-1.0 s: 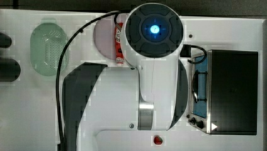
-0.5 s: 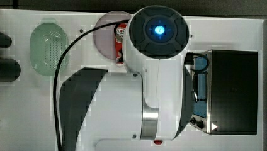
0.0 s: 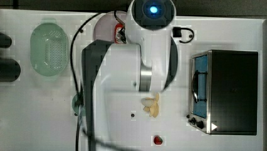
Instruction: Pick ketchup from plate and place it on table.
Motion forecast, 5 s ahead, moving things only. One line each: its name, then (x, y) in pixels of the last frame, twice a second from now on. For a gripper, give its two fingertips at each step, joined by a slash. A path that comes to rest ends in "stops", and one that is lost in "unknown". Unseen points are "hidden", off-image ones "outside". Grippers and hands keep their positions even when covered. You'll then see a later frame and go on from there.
red ketchup bottle: (120, 43) (120, 43) (120, 43) (120, 43) hidden hidden (121, 43) hidden (136, 47) (144, 77) hidden
gripper: (148, 57)/(128, 42) (142, 59)/(123, 51) (138, 42)/(119, 39) (130, 39)/(112, 37) (130, 44)/(113, 43) (126, 42)/(115, 41) (127, 42)/(116, 41) (133, 33)/(119, 31) (143, 36)/(128, 31) (154, 71)/(140, 66) (147, 93)/(135, 88)

